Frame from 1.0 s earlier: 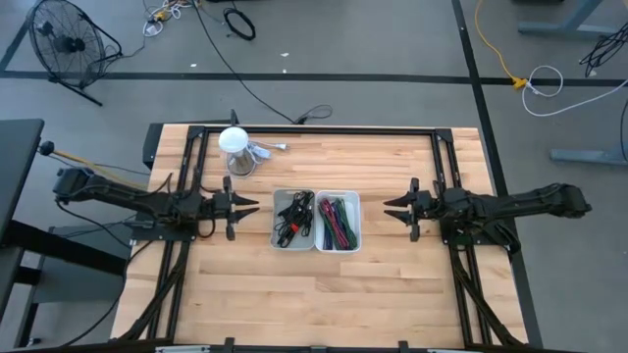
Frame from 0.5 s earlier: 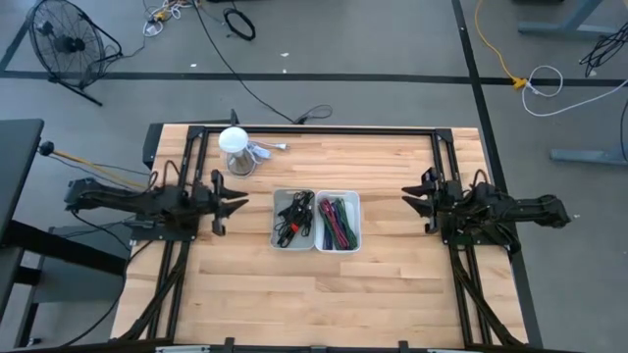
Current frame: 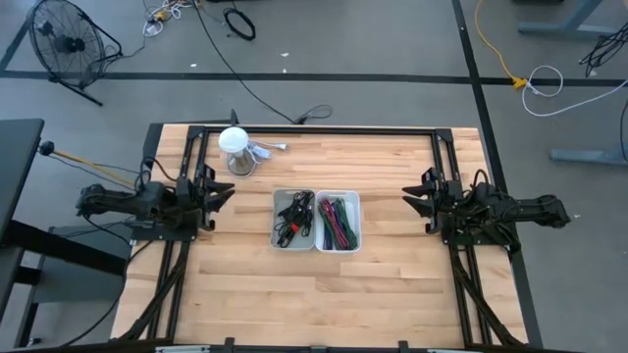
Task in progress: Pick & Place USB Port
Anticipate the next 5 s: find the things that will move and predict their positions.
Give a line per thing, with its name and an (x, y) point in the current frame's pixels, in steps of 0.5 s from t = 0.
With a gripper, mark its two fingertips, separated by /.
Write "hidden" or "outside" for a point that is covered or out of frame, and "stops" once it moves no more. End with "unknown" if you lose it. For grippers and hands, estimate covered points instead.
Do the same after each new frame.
robot's left gripper: (234, 186)/(234, 191) (235, 180)/(235, 185) (234, 176)/(235, 181) (237, 179)/(238, 183) (247, 205)/(247, 209) stops
robot's right gripper: (402, 197)/(402, 190) (401, 198)/(401, 190) (392, 212)/(392, 204) stops

